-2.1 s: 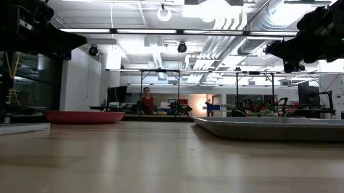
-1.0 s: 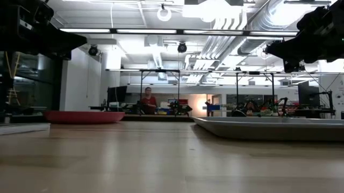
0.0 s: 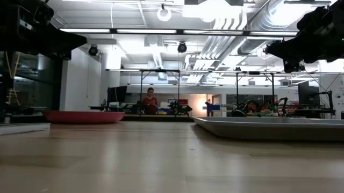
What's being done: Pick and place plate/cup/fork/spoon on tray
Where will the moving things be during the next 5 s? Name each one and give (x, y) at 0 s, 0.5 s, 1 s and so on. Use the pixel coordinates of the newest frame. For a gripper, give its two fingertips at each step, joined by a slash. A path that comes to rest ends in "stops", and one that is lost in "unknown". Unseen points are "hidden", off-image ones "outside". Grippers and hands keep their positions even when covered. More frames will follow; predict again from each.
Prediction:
robot's left gripper: (87, 41)/(87, 41) (87, 41)/(87, 41) (87, 41)/(87, 41) (87, 41)/(87, 41) (86, 22)/(86, 22) (106, 34)/(105, 29) (128, 57)/(132, 54) (129, 73)/(134, 71) (118, 96)/(124, 97) (104, 108)/(110, 113) (98, 118)/(104, 124)

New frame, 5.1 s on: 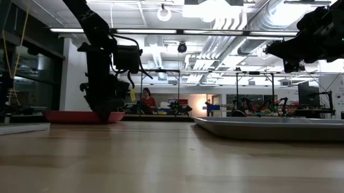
red plate: (84, 117) (90, 114) (175, 66) (219, 94) (237, 107) (240, 111) (240, 113) (240, 112) (239, 113) (239, 117) (239, 117)
robot's left gripper: (99, 118)/(104, 123) (108, 116)/(109, 117) (177, 66)/(177, 66) (213, 97)/(213, 98) (228, 111)/(228, 112) (226, 116)/(226, 117) (228, 114)/(227, 117) (229, 100)/(228, 109) (221, 95)/(221, 103) (215, 95)/(217, 97) (188, 92)/(190, 93)

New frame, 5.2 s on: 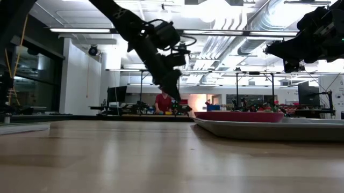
robot's left gripper: (179, 100)/(180, 100) (182, 100)/(182, 100) (182, 101)/(182, 101) (186, 102)/(186, 102) (188, 102)/(188, 102) (193, 108)/(193, 108) (192, 109)/(192, 109) (197, 109)/(197, 109) (197, 96)/(197, 96) (195, 108)/(195, 108) (200, 110)/(200, 110)

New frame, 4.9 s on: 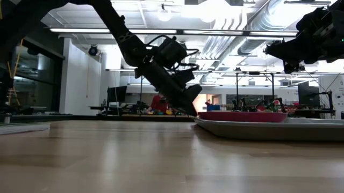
red plate: (242, 117) (251, 117) stops
robot's left gripper: (196, 114)/(196, 114) (202, 107)/(202, 107) (185, 55)/(185, 55) (156, 43)/(156, 43) (156, 38)/(156, 38) (155, 33)/(155, 33) (156, 37)/(156, 37) stops
robot's right gripper: (267, 52)/(267, 52) (267, 52)/(267, 52) (267, 52)/(267, 52) (267, 52)/(267, 52) (266, 49)/(266, 50) (264, 12)/(262, 15) (322, 5)/(316, 35) outside outside outside outside

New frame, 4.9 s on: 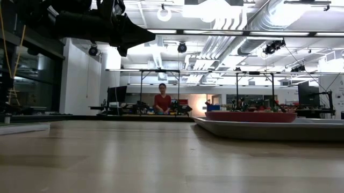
fork with orange-red handle: hidden hidden (338, 91) (320, 65) (306, 61) (294, 72) (282, 83) (284, 103) (286, 117) (288, 121) (292, 123)
robot's right gripper: outside outside outside outside outside (306, 93)/(306, 93) (292, 87)/(292, 87) (293, 110)/(293, 110) (293, 124)/(293, 124) (290, 124)/(290, 124) (293, 125)/(293, 124)

